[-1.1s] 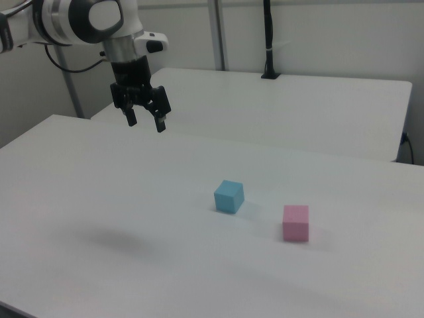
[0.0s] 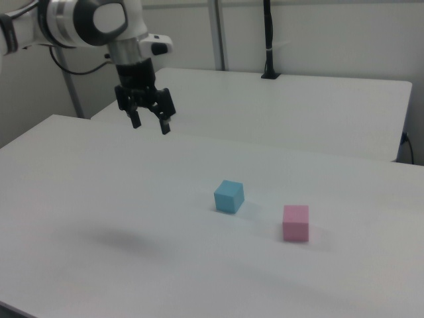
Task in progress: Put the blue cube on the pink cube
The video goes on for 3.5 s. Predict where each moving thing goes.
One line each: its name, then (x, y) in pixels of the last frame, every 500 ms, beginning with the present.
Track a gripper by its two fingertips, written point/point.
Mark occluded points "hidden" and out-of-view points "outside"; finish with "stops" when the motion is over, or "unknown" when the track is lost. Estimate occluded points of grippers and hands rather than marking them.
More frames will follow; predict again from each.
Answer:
blue cube: (229, 197) (229, 197) (231, 196) (235, 194) (247, 193) (277, 196) (290, 199) (292, 201)
gripper: (167, 133)/(140, 128) (216, 161)/(188, 156) (236, 196)/(209, 191) (239, 202)/(214, 197) (254, 193)/(237, 190) (289, 199)/(269, 197) (305, 203)/(281, 202) (311, 183)/(276, 184)

